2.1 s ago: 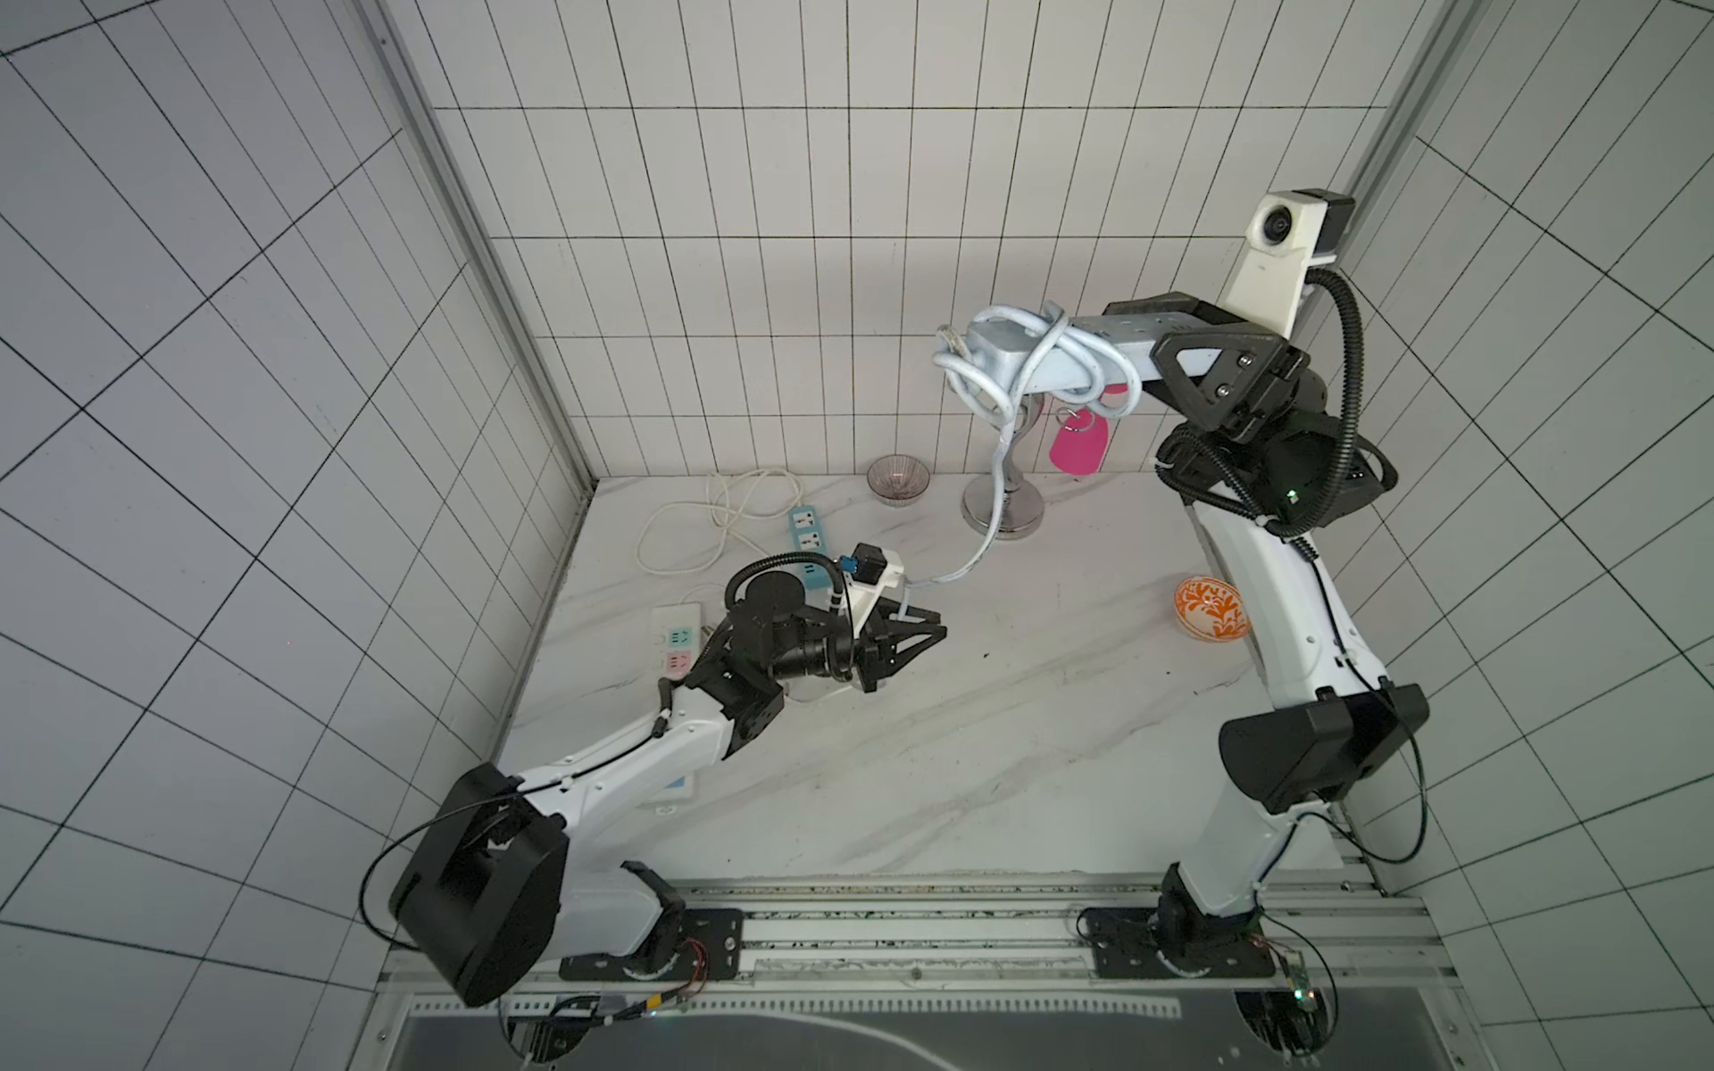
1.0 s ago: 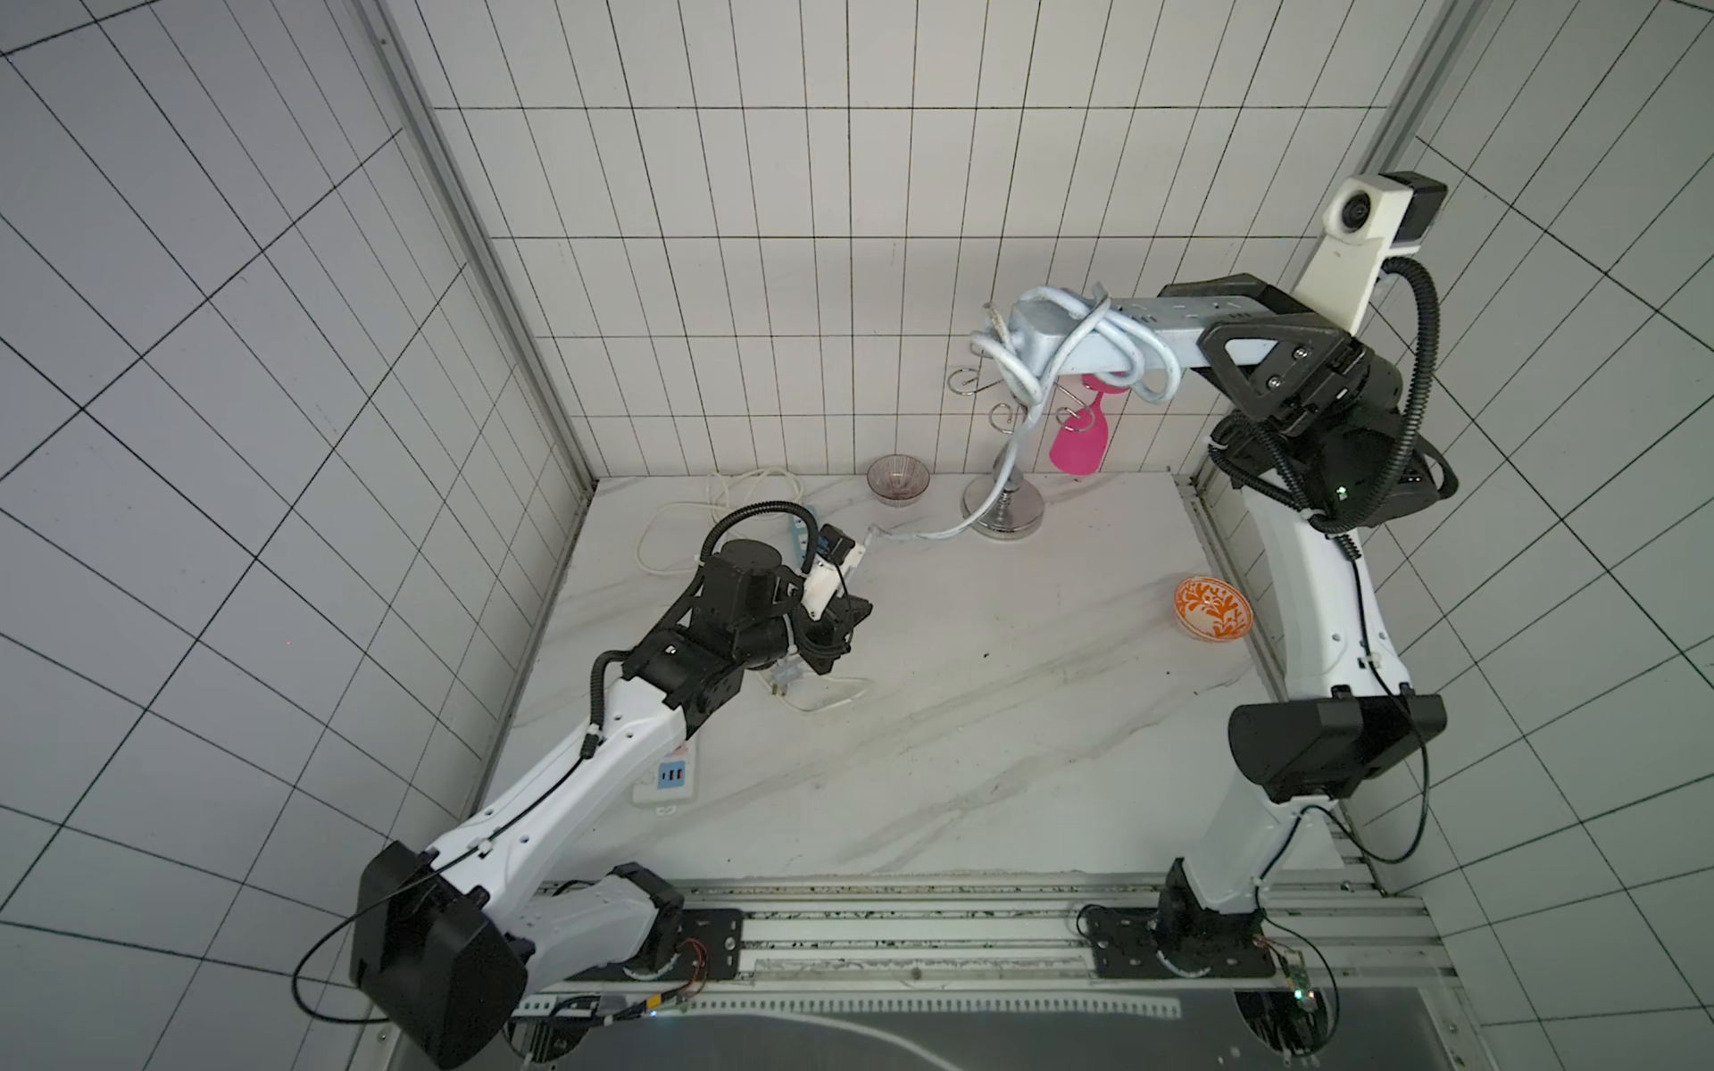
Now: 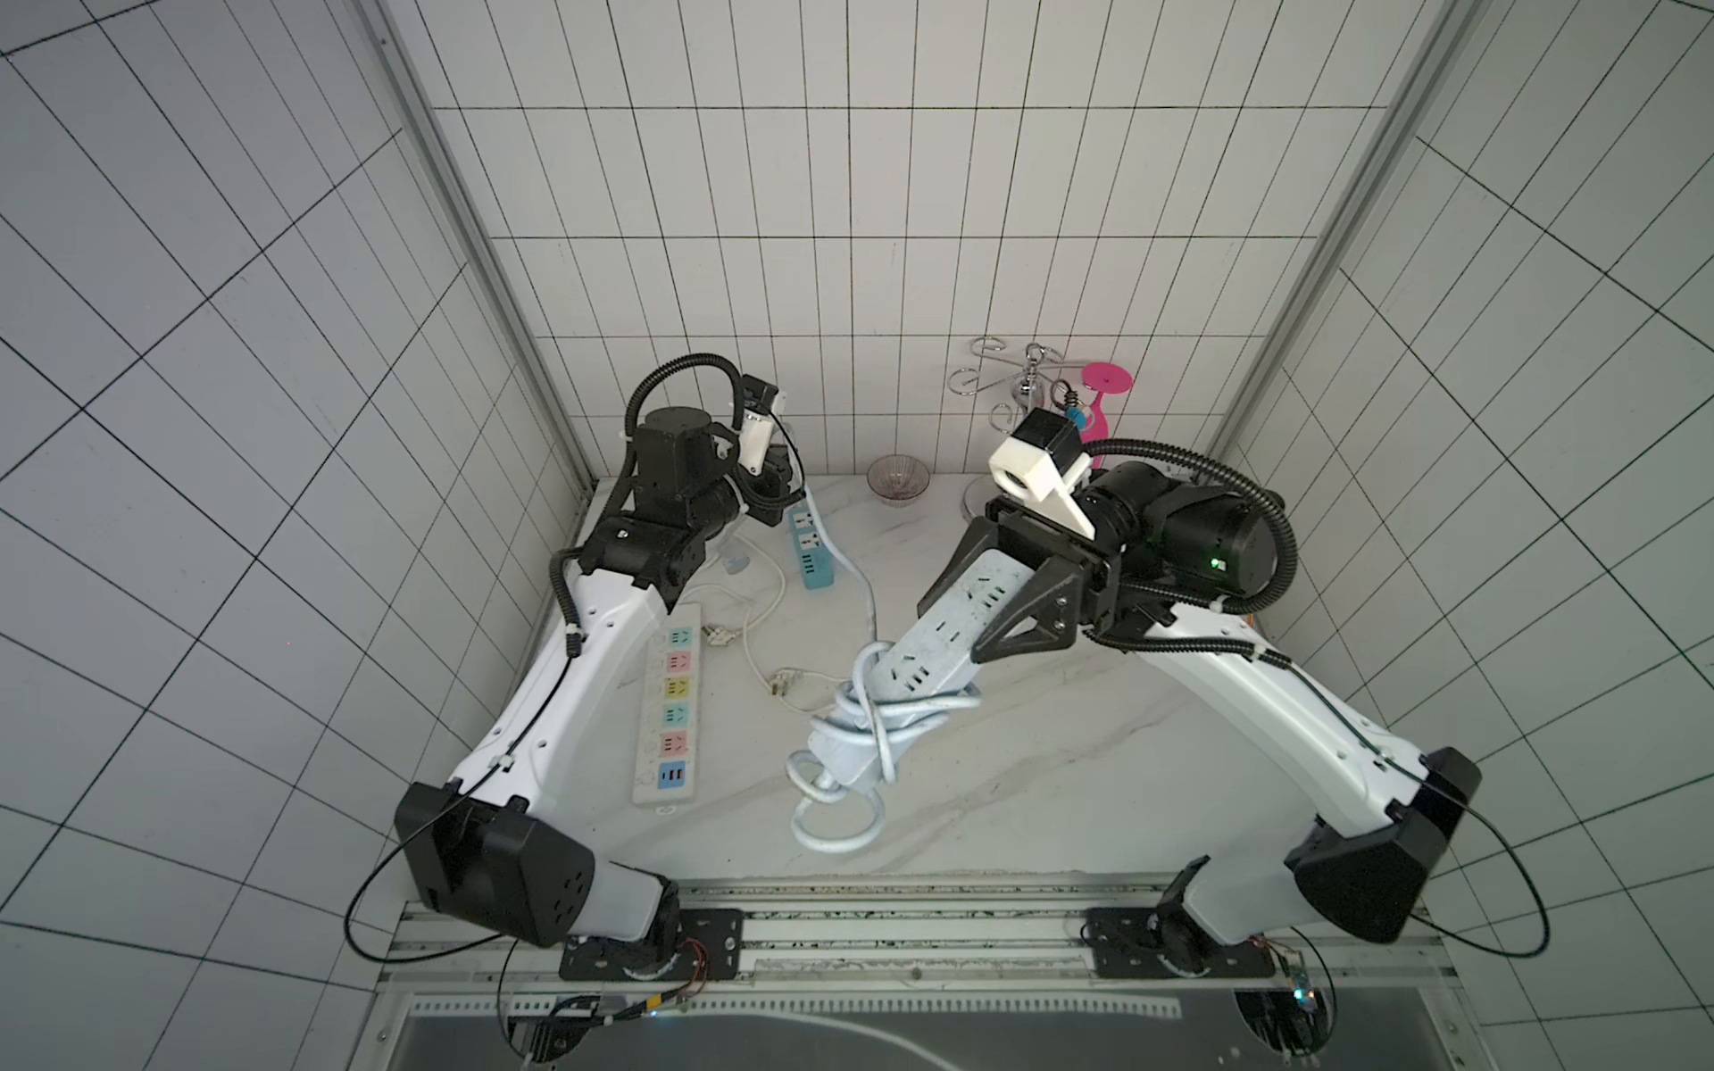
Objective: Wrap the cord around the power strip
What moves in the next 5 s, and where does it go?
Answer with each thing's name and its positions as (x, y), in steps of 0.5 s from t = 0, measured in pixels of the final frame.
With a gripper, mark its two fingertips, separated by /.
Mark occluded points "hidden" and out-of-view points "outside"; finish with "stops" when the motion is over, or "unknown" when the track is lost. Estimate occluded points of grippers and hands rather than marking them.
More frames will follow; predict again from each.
pale blue power strip with cord: (924, 664) (846, 629) (845, 577) (877, 507) (967, 374) (1037, 310) (1101, 268) (1141, 248) (1165, 239) (1175, 235) (1178, 233)
chrome glass rack: (1010, 442) (1010, 442) (1010, 442) (1011, 443) (1038, 452) stops
robot's left gripper: (791, 453)/(794, 455) (762, 405)/(766, 406) (804, 419)/(808, 421) (873, 482)/(876, 485) (898, 529)/(901, 532) (915, 504)/(919, 507) (899, 546)/(909, 555) (911, 562)/(930, 586) (973, 608)/(988, 646) (1009, 628)/(1019, 668) (1023, 620)/(1035, 667)
robot's right gripper: (971, 650)/(924, 616) (882, 597)/(863, 593) (845, 558)/(837, 565) (895, 488)/(888, 492) (998, 349)/(985, 347) (1080, 293)/(1052, 284) (1192, 264)/(1150, 238) (1221, 253)/(1178, 228) (1242, 246)/(1199, 220) (1259, 246)/(1212, 218) (1264, 243)/(1217, 216)

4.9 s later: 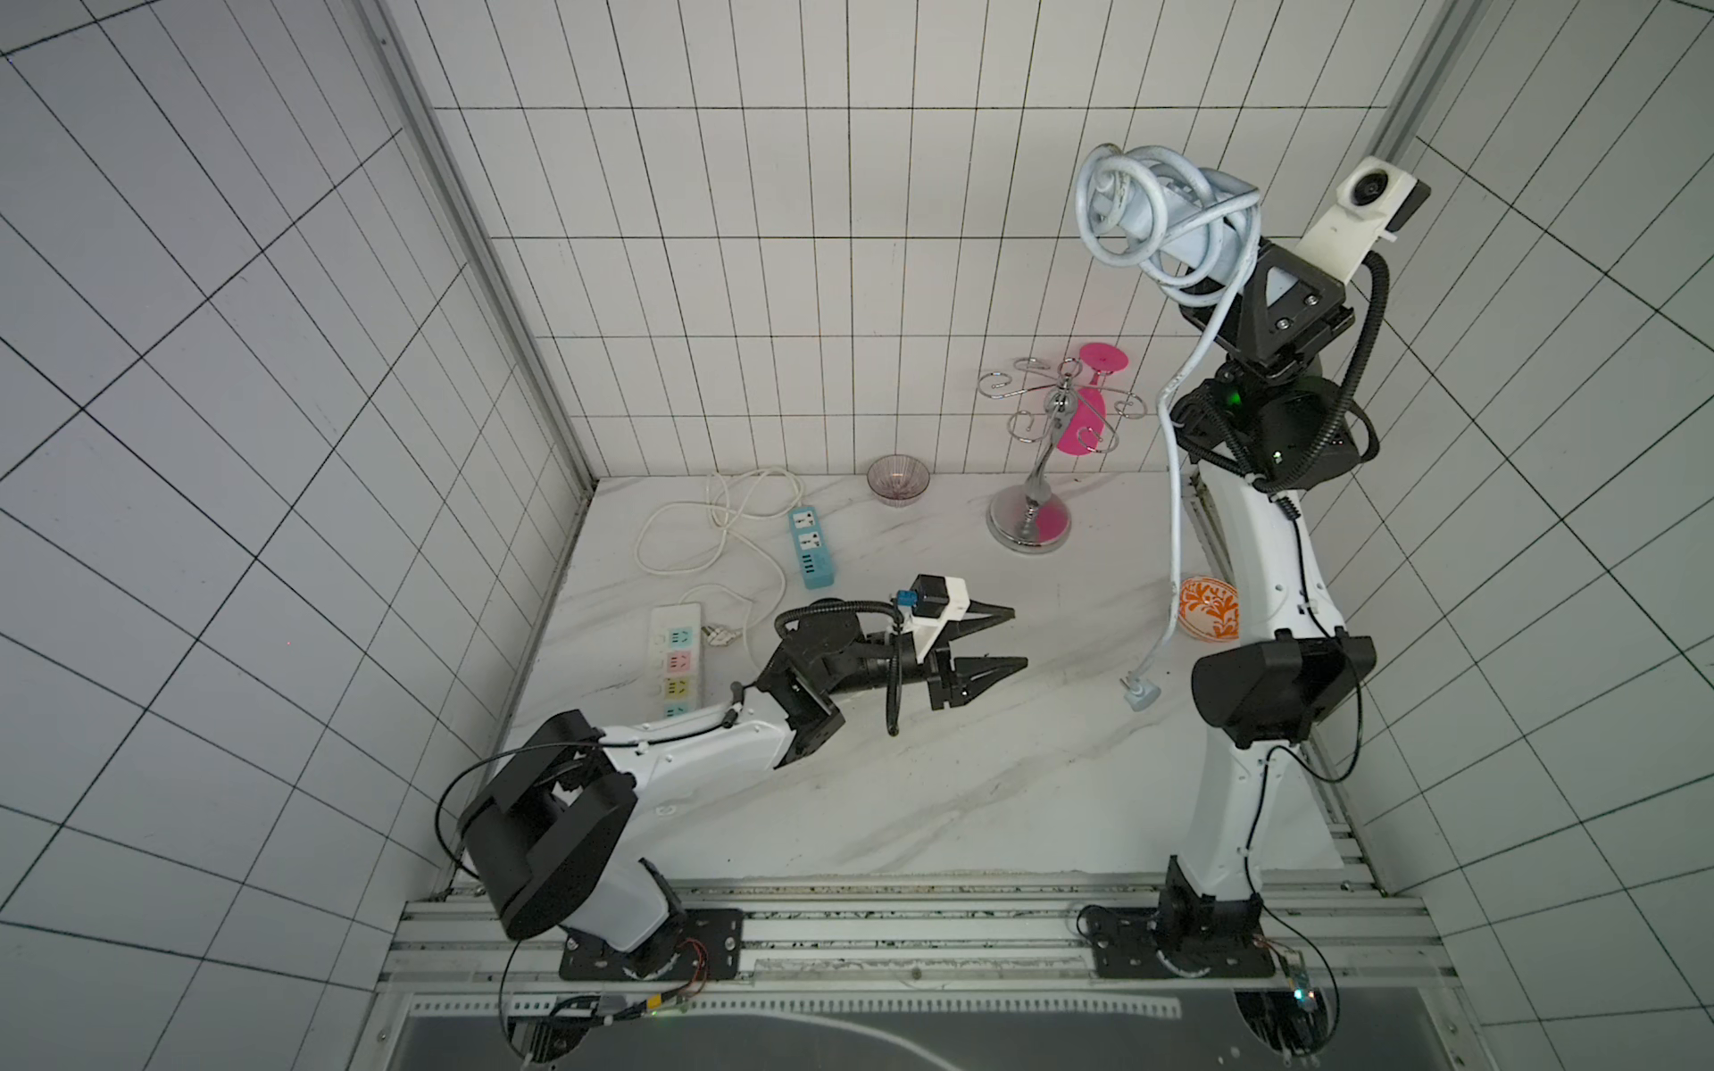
pale blue power strip with cord: (1178, 233) (1178, 233) (1165, 249) (922, 480) (785, 549) (798, 530) (862, 396) (940, 316) (852, 452) (826, 504) (827, 520)
robot's left gripper: (1013, 617)/(1026, 662) (1066, 647)/(1074, 685) (985, 596)/(986, 599) (846, 430)/(849, 432) (682, 304)/(686, 305) (729, 350)/(733, 351) (819, 463)/(822, 465) (868, 500)/(871, 503) (854, 464)/(856, 467) (782, 393)/(784, 396) (767, 384)/(770, 386)
robot's right gripper: (1262, 244)/(1216, 216) (1265, 243)/(1219, 215) (1248, 257)/(1201, 227) (973, 470)/(922, 442) (829, 510)/(805, 501) (828, 500)/(821, 503) (903, 380)/(894, 386) (998, 311)/(972, 308) (920, 417)/(878, 399) (861, 498)/(829, 486) (862, 502)/(844, 498)

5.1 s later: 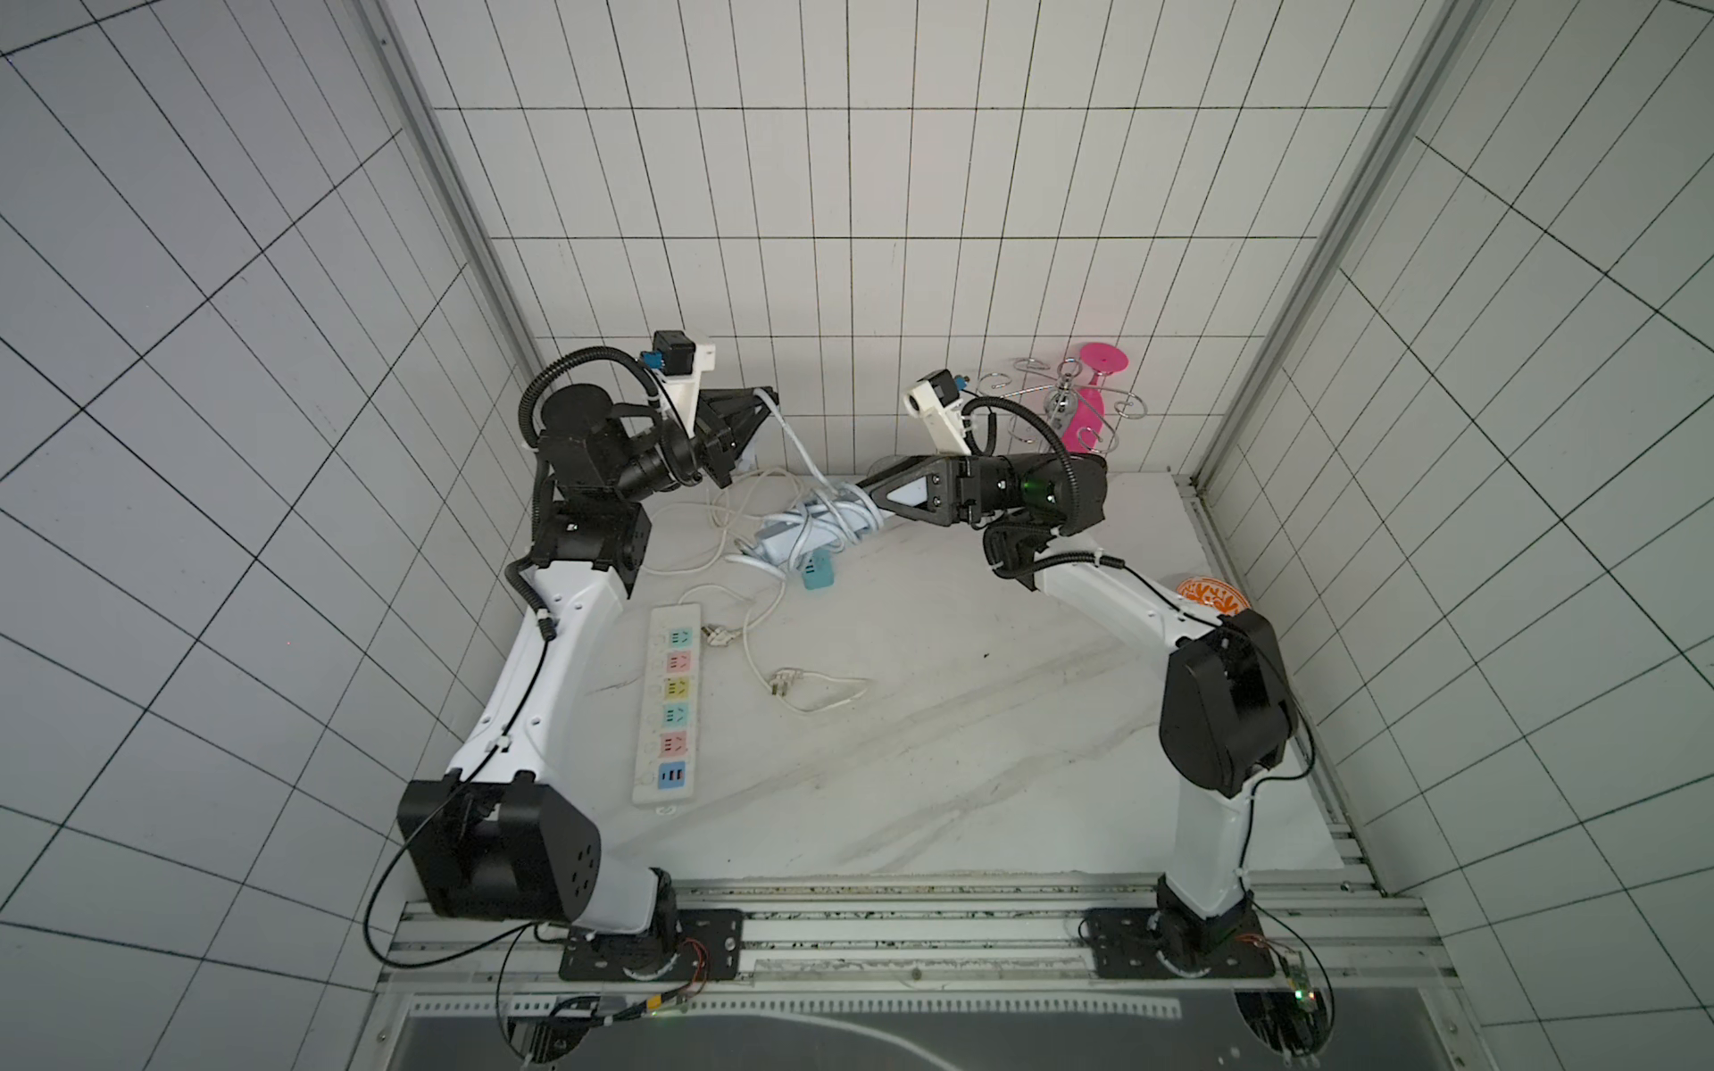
pale blue power strip with cord: (828, 522) (853, 515) (884, 503) (900, 501) (918, 505) (941, 506) (963, 495) (974, 488) (1005, 467) (1014, 495) (1003, 550)
robot's left gripper: (768, 392)/(770, 393) (812, 417)/(814, 418) (892, 498)/(895, 501) (897, 532)/(900, 534) (936, 544)/(940, 549) (946, 574)/(952, 583) (933, 582)/(955, 610) (924, 580)/(949, 610) (898, 578)/(925, 605) (823, 538)/(857, 557) (815, 536)/(851, 553)
robot's right gripper: (872, 500)/(856, 497) (893, 501)/(882, 498) (915, 484)/(906, 483) (926, 478)/(916, 481) (944, 475)/(933, 477) (979, 490)/(967, 488) (1000, 477)/(988, 476) (1016, 464)/(1006, 460) (1054, 450)/(1049, 438) (1042, 498)/(1055, 485) (1007, 542)/(1023, 519)

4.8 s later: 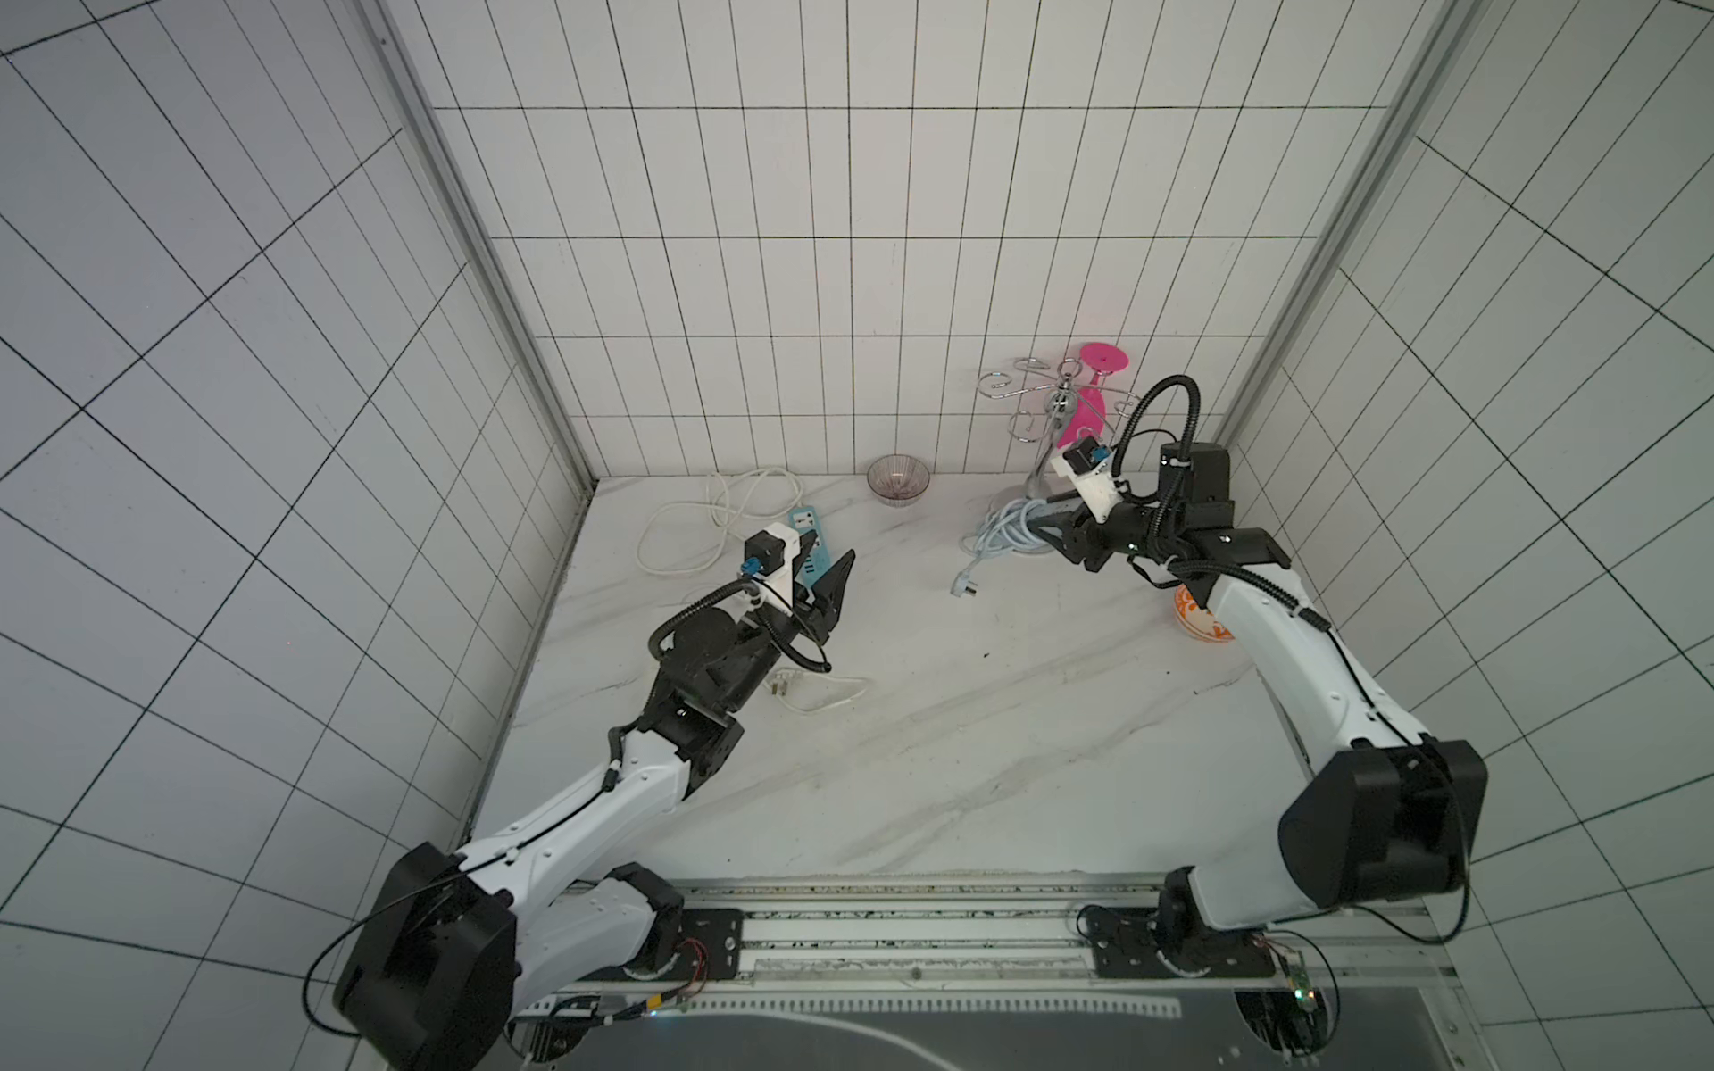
pale blue power strip with cord: (1018, 527) (972, 594) (951, 627) (932, 632) (910, 636) (891, 657) (915, 689) (929, 703) stops
robot's left gripper: (816, 536)/(851, 553) (811, 537)/(847, 554) (805, 541)/(841, 556) (803, 542)/(839, 558) (794, 546)/(832, 561) (789, 556)/(827, 570) (799, 571)/(834, 585) stops
robot's right gripper: (1027, 523)/(1045, 504) (969, 596)/(982, 569) (951, 630)/(967, 606) (934, 640)/(951, 616) (910, 644)/(930, 625) (898, 654)/(919, 650) (930, 700)/(943, 708) (946, 706)/(950, 722) (959, 706)/(963, 727) (964, 693)/(964, 739) (1019, 648)/(1020, 690)

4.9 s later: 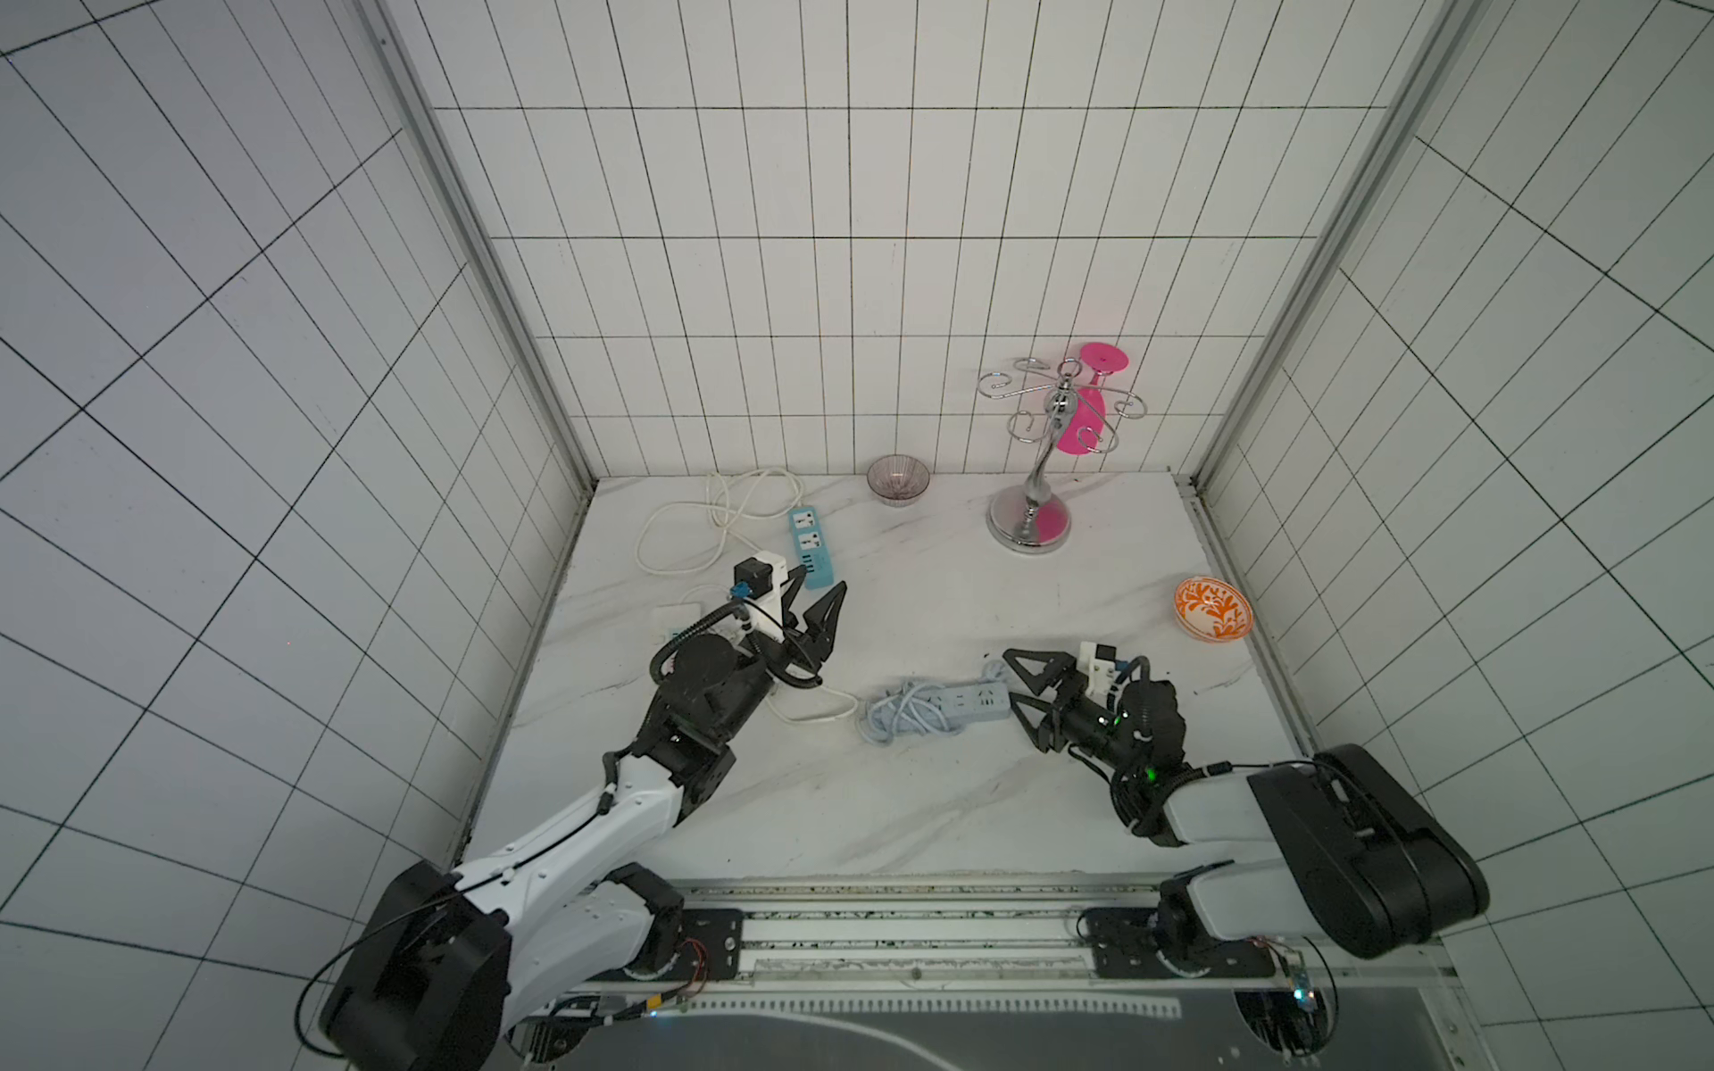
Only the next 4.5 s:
robot's left gripper: (806, 570)/(842, 585) (804, 569)/(841, 584) (748, 549)/(809, 561) (680, 572)/(757, 569) (660, 572)/(736, 564) (656, 594)/(722, 588) (642, 639)/(707, 626) (641, 614)/(706, 598) stops
robot's right gripper: (1005, 654)/(1006, 696) (1047, 630)/(1062, 666) (1074, 608)/(1127, 615) (1108, 616)/(1171, 621) (1112, 633)/(1177, 637) stops

